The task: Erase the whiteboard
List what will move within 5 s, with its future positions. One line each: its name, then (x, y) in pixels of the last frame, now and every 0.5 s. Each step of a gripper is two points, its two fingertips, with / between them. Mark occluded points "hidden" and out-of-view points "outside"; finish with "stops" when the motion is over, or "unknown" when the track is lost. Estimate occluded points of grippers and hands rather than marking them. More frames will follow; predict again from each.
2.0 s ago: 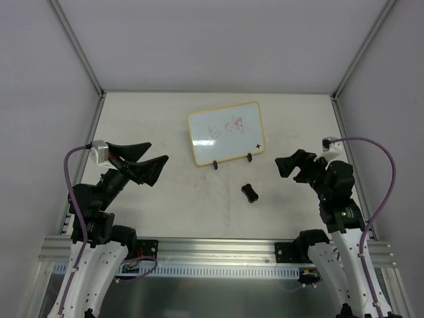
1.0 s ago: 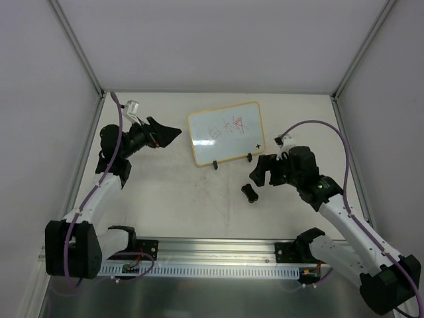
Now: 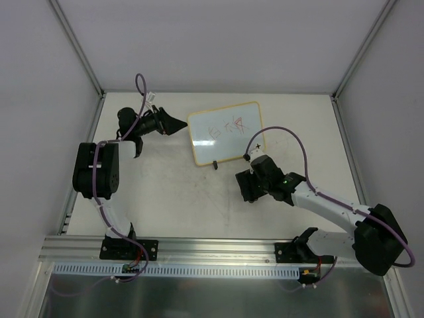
black bone-shaped eraser: (250, 193) (250, 193) (250, 193) (248, 190) (240, 175) (233, 158) (228, 141) (226, 135) stops
left gripper: (185, 125)/(188, 124) (187, 122)/(189, 121) (189, 124)/(192, 123) (193, 126)/(195, 126) (196, 128)/(198, 128) (196, 130)/(199, 130) (196, 132)/(199, 131) (198, 134)/(200, 133) stops
right gripper: (244, 198)/(257, 193) (242, 197)/(256, 192) (244, 196)/(255, 191) (244, 192)/(252, 188) (237, 177)/(244, 174) (230, 160)/(237, 156) (224, 143)/(232, 139) (223, 137)/(230, 134) stops

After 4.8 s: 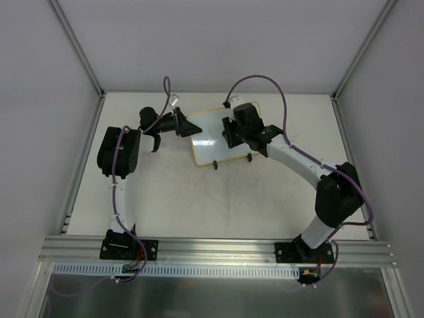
black bone-shaped eraser: (229, 138) (226, 136) (222, 133) (217, 129) (211, 127) (209, 128) (211, 136) (215, 144) (212, 140) (206, 127) (209, 128)
right gripper: (225, 140)/(233, 136) (222, 138)/(230, 134) (219, 135)/(226, 132) (214, 131)/(221, 128) (209, 129)/(215, 126) (206, 130)/(213, 127) (208, 138)/(215, 134) (212, 146)/(219, 142) (209, 142)/(216, 139) (203, 129)/(210, 126) (207, 130)/(213, 127)

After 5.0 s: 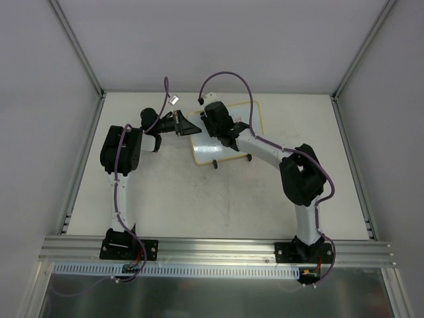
black bone-shaped eraser: (209, 129) (217, 147) (217, 146) (221, 123) (221, 129) (219, 142) (218, 147) (222, 136) (226, 120) (222, 130) (217, 141)
right gripper: (207, 131)/(213, 127) (215, 149)/(221, 146) (215, 148)/(221, 145) (217, 125)/(225, 122) (218, 130)/(225, 128) (216, 143)/(223, 140) (215, 148)/(222, 146) (218, 137)/(225, 134) (223, 121)/(230, 119) (218, 131)/(226, 128) (214, 142)/(221, 139)

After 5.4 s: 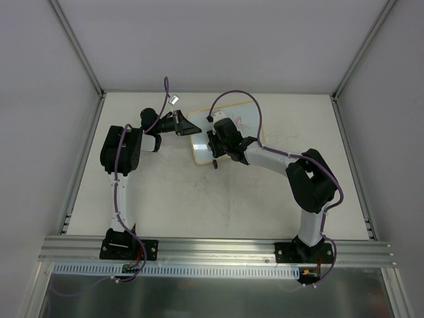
black bone-shaped eraser: (215, 148) (225, 142) (244, 133) (253, 130) (240, 133) (220, 141) (220, 141) (237, 133) (249, 127) (245, 127) (221, 135)
right gripper: (211, 149)/(219, 146) (222, 143)/(229, 141) (241, 134)/(248, 132) (250, 131)/(257, 129) (237, 134)/(244, 132) (217, 142)/(224, 140) (217, 142)/(224, 140) (234, 134)/(241, 132) (246, 127)/(253, 126) (242, 128)/(249, 126) (218, 136)/(225, 134)

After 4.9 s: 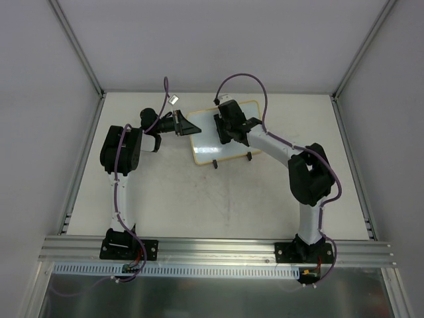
black bone-shaped eraser: (223, 134) (221, 135) (232, 129) (248, 123) (245, 122) (227, 126) (232, 123) (250, 118) (239, 117) (223, 122) (230, 120)
right gripper: (220, 135)/(227, 133) (218, 136)/(225, 134) (228, 130)/(236, 129) (245, 123)/(252, 122) (242, 122)/(249, 121) (224, 127)/(231, 124) (229, 124)/(236, 122) (247, 118)/(254, 117) (236, 118)/(243, 116) (220, 124)/(227, 121) (227, 121)/(234, 119)

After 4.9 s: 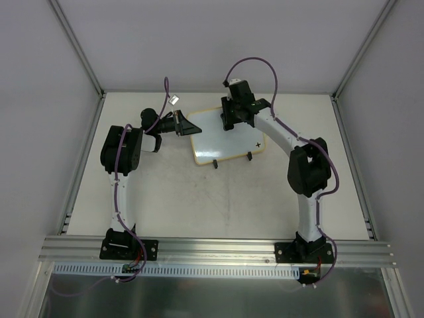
black bone-shaped eraser: (227, 121) (250, 116) (234, 122) (220, 131) (226, 144) (248, 178) (256, 189) (254, 191) stops
right gripper: (224, 121)/(231, 119) (247, 117)/(254, 115) (230, 123)/(238, 121) (217, 133)/(224, 130) (223, 146)/(230, 143) (244, 180)/(252, 177) (252, 190)/(260, 187) (248, 191)/(262, 186) stops

